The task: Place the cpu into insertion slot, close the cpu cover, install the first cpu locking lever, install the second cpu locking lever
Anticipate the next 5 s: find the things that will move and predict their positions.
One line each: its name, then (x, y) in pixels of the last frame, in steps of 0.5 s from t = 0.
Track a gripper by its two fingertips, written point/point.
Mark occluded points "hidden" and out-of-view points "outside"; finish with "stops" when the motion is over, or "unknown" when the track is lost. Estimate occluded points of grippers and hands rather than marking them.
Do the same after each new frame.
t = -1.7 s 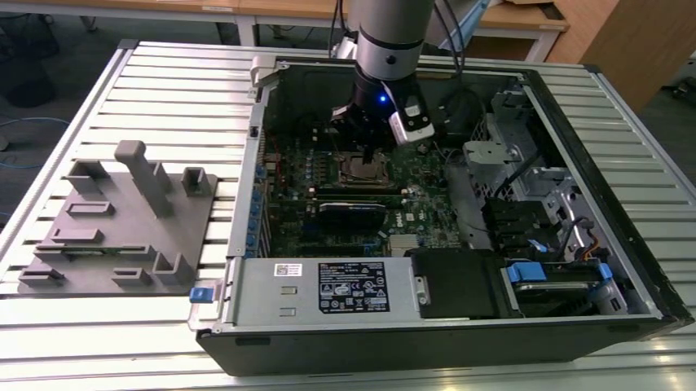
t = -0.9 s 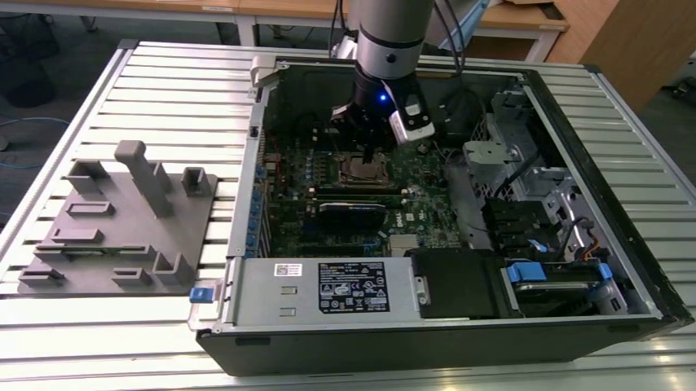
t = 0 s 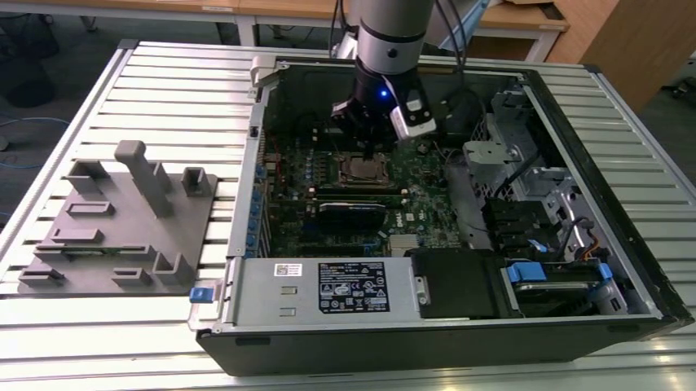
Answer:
gripper: (368, 163)/(368, 163) (368, 162)/(368, 162) (368, 162)/(368, 162) (365, 162)/(364, 162) (362, 162)/(362, 162) (362, 160)/(362, 160) (362, 160)/(362, 160) (358, 160)/(358, 160) (353, 160)/(353, 160) stops

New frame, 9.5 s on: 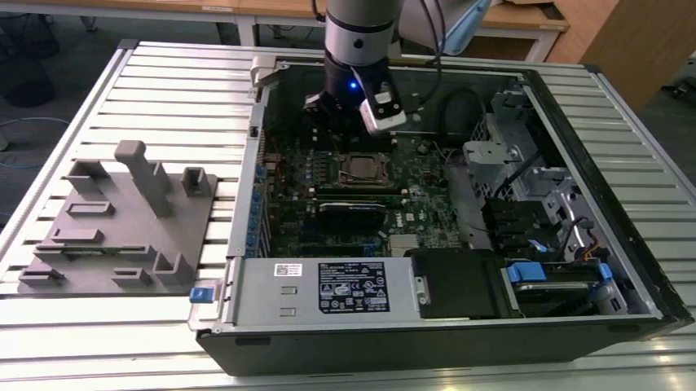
gripper: (346, 157)/(345, 157) (344, 157)/(343, 157) (344, 157)/(343, 157) (344, 157)/(343, 157) (343, 154)/(343, 154) (341, 154)/(341, 154) (334, 154)/(333, 154) (333, 153)/(333, 153) stops

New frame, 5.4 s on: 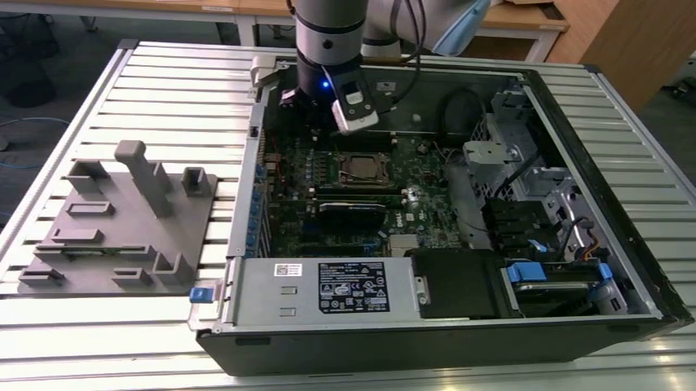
metal cpu locking lever: (332, 140) (332, 140) (332, 140) (332, 140) (332, 140) (332, 140) (333, 139) (336, 139) (339, 138) (344, 140) (349, 143)
gripper: (326, 151)/(326, 151) (324, 150)/(323, 150) (322, 146)/(322, 146) (321, 142)/(321, 142) (321, 138)/(321, 138) (321, 135)/(321, 135) (323, 135)/(323, 135) (329, 135)/(328, 135) (336, 136)/(335, 136) (341, 136)/(341, 136) (342, 136)/(342, 136)

